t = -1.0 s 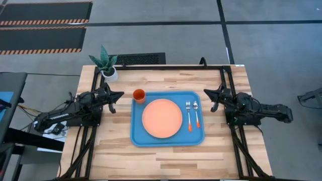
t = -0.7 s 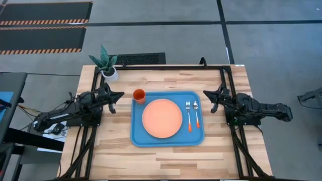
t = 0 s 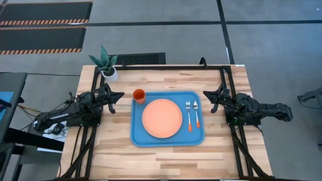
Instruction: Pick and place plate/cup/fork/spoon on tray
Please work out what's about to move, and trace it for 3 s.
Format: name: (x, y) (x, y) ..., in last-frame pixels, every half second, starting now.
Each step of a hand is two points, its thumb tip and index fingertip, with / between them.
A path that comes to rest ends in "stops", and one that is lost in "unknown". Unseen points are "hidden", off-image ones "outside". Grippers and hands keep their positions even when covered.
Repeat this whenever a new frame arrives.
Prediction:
human hand: outside outside outside (3, 160)/(7, 166) (1, 162)/(7, 158) stops

